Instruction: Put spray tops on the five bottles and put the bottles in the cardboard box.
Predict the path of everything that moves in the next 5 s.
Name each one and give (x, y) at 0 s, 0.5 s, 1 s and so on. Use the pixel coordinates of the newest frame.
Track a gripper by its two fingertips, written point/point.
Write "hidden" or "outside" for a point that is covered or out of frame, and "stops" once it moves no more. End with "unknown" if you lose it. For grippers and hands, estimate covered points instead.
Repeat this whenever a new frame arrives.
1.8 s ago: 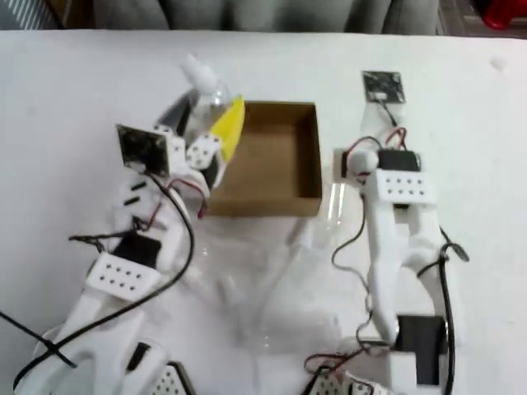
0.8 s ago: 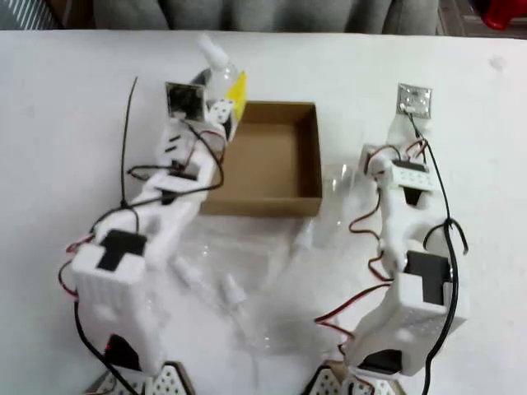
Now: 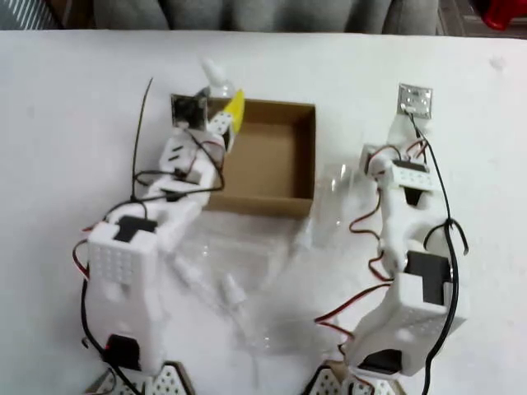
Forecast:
clear bottle with spray top: (221, 100) (217, 113) stops
left gripper: (209, 86)/(241, 89) (206, 93)/(251, 100) (202, 88)/(250, 93) (192, 92)/(242, 95) (170, 128)/(210, 133) (139, 180)/(164, 181) (120, 246)/(146, 235) (100, 311)/(128, 288) (110, 318)/(134, 298) (112, 307)/(136, 292) (72, 284)/(101, 267)

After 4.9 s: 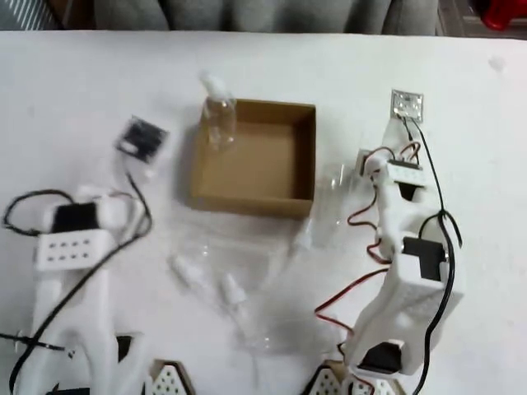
clear plastic bottle: hidden (84, 267) (89, 256) (88, 255) (86, 259) (79, 270) (85, 273) (84, 255) (46, 247) (29, 243) (24, 241)
left gripper: (72, 284)/(99, 267) (70, 286)/(111, 267) (65, 296)/(120, 286) (66, 295)/(121, 286) (67, 295)/(120, 286) (68, 293)/(105, 274) (72, 281)/(110, 262) (66, 221)/(105, 216) (19, 221)/(54, 207) (4, 222)/(36, 208) (1, 223)/(30, 208)
right gripper: (373, 179)/(386, 180) (373, 179)/(386, 180) (373, 179)/(386, 180) (373, 179)/(386, 180) (373, 179)/(386, 180) (372, 179)/(385, 180) (372, 179)/(385, 180) (379, 179)/(392, 180) (346, 174)/(363, 169) (263, 235)/(280, 219) (202, 282)/(218, 260)

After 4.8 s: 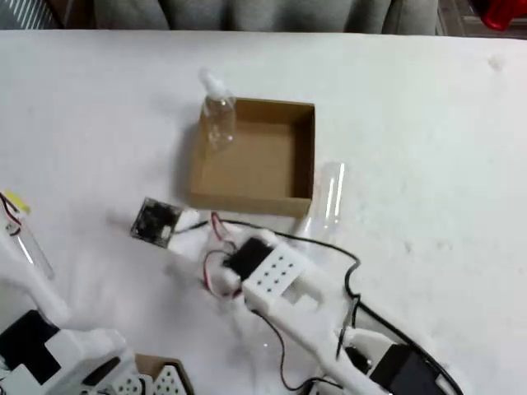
clear plastic bottle: (23, 242) (26, 240) (30, 239) (46, 218) (92, 200) (115, 200) (136, 198) (147, 195) (148, 193) stops
white spray top: (194, 278) hidden hidden hidden (268, 212) (263, 201) (256, 150) (238, 74) (199, 53) (156, 48) (156, 32)
clear plastic bottle: (296, 334) hidden hidden (300, 324) (300, 316) (297, 322) (296, 330) stops
left gripper: (0, 224)/(29, 209) (2, 222)/(33, 207) (4, 219)/(36, 205) (20, 188)/(54, 174) (69, 162)/(108, 153) (96, 167)/(134, 159) (117, 164)/(155, 160) (132, 162)/(173, 158) (135, 159)/(177, 156) stops
right gripper: (206, 281)/(222, 258) (196, 283)/(211, 262) (186, 284)/(200, 266) (203, 267)/(216, 252) (249, 220)/(267, 209) (251, 195)/(274, 186) (241, 140)/(269, 133) (217, 62)/(250, 53) (175, 44)/(212, 31) (130, 41)/(171, 24) (134, 21)/(171, 7)

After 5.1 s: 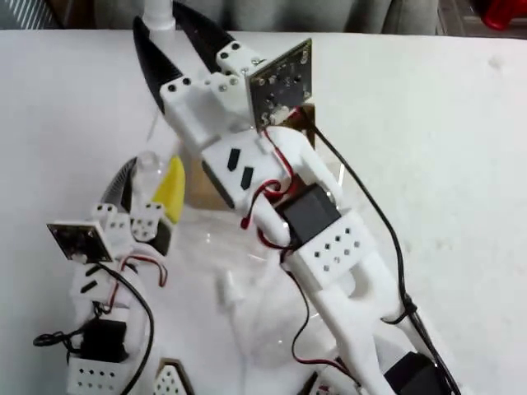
clear plastic bottle: (148, 191) (148, 191) (148, 191) (148, 191) (148, 191) (148, 191) (149, 191) (150, 189) (152, 188) (160, 188) (169, 176)
white spray top: (159, 28) (144, 44) (132, 65) (121, 88) (128, 118) (144, 146) (147, 150) (149, 149) (150, 148) (159, 148) (167, 137)
clear plastic bottle: (296, 332) (296, 332) (296, 332) (296, 332) (296, 332) (296, 332) (296, 332) (296, 332) (296, 332) (303, 326) (305, 325)
left gripper: (136, 157)/(177, 156) (136, 157)/(177, 156) (136, 157)/(177, 156) (136, 157)/(177, 156) (136, 157)/(177, 156) (136, 157)/(177, 156) (136, 157)/(178, 155) (137, 154)/(181, 152) (137, 152)/(184, 149) (145, 149)/(196, 147) (153, 136)/(205, 136)
right gripper: (137, 16)/(174, 2) (122, 35)/(157, 19) (109, 58)/(141, 39) (98, 84)/(127, 62) (98, 95)/(125, 73) (108, 95)/(131, 78) (142, 97)/(153, 91) (223, 127)/(236, 121) (303, 157)/(318, 150) (344, 220)/(357, 217) (346, 223)/(357, 222)

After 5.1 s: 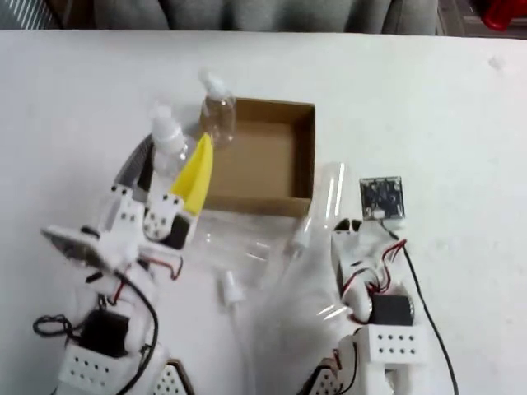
clear plastic bottle: (170, 173) (206, 137) (215, 139) (220, 140) (212, 137) (213, 135) (214, 132) (216, 135) (215, 138) (213, 140) (212, 142)
white spray top: (168, 134) (210, 94) (218, 98) (224, 102) (215, 99) (215, 96) (216, 94) (218, 98) (217, 103) (215, 105) (213, 107)
left gripper: (154, 133)/(207, 133) (196, 96)/(240, 99) (205, 103)/(245, 103) (211, 105)/(246, 106) (203, 104)/(238, 104) (203, 101)/(239, 101) (204, 98)/(239, 98) (206, 102)/(240, 102) (205, 109)/(238, 107) (203, 112)/(240, 111) (202, 114)/(242, 114)
right gripper: (345, 220)/(356, 220) (347, 209)/(355, 210) (347, 211)/(355, 211) stops

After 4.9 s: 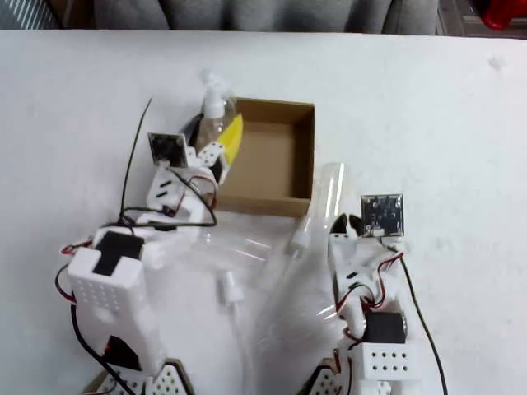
white spray top: (213, 107) (212, 108) (208, 109) (204, 108) (201, 105) (203, 94) (207, 102) (207, 102) (211, 104) (213, 108) (212, 114)
left gripper: (202, 114)/(241, 114) (203, 117)/(243, 117) (199, 120)/(237, 118) (194, 119)/(233, 116) (191, 111)/(231, 108) (194, 102)/(233, 100) (198, 111)/(235, 108) (199, 112)/(236, 109) (201, 112)/(242, 111) (202, 114)/(245, 114) (202, 116)/(245, 117)

